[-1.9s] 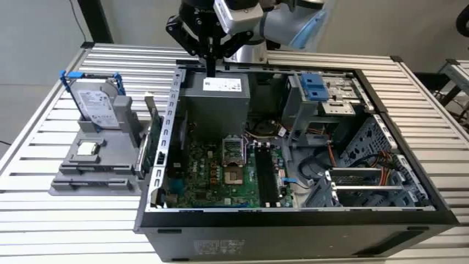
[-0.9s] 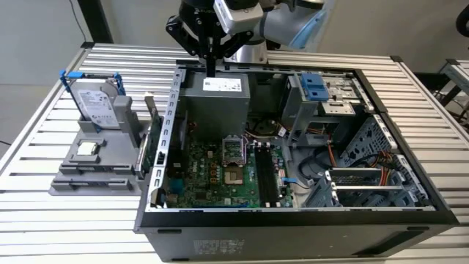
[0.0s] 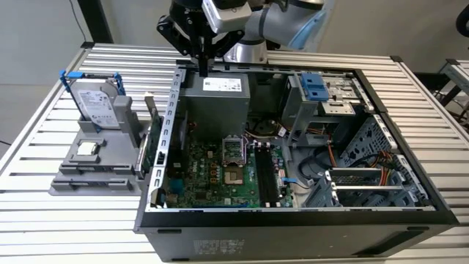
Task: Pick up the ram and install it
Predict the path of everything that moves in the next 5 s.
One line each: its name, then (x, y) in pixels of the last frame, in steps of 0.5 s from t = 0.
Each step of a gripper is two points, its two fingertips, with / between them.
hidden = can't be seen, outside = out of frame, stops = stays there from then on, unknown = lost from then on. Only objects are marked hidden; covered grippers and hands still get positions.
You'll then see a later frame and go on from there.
gripper: (203, 74)/(203, 74) (192, 73)/(192, 73) (181, 73)/(181, 73) (168, 73)/(168, 73) (155, 72)/(155, 72) (141, 72)/(141, 72) (127, 71)/(127, 71) (113, 71)/(113, 71) (99, 70)/(99, 70) (87, 70)/(87, 70) (79, 70)/(79, 70)

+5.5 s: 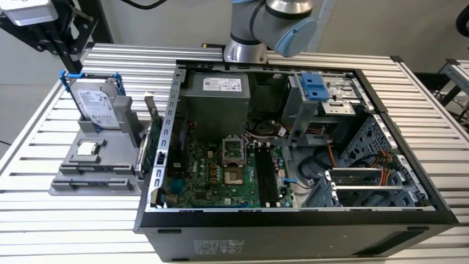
gripper: (76, 70)/(76, 70) (74, 70)/(74, 70) (71, 75)/(71, 75) (66, 85)/(66, 85) (60, 96)/(60, 96) (54, 107)/(54, 107) (52, 108)/(52, 108) stops

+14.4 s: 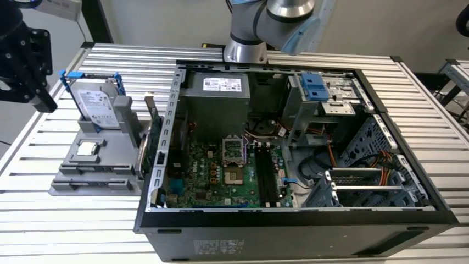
gripper: (48, 108)/(48, 108) (48, 109)/(48, 109) (48, 110)/(48, 110) (48, 110)/(48, 110) (49, 110)/(49, 110) (49, 110)/(49, 110) (49, 110)/(49, 110) (53, 84)/(34, 128) (53, 84)/(34, 128) (55, 85)/(35, 129) (59, 90)/(38, 134)

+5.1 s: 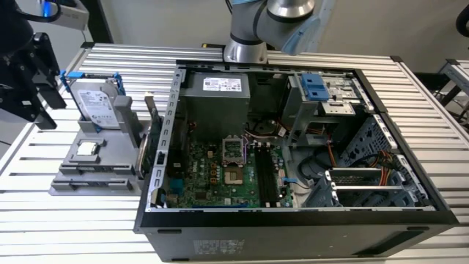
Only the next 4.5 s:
gripper: (59, 91)/(39, 134) (62, 95)/(42, 138) (65, 99)/(45, 142) (67, 103)/(49, 146) (70, 107)/(51, 150) (73, 111)/(54, 153) (74, 115)/(57, 157) (76, 118)/(59, 160) (78, 122)/(61, 163) (80, 125)/(63, 166)

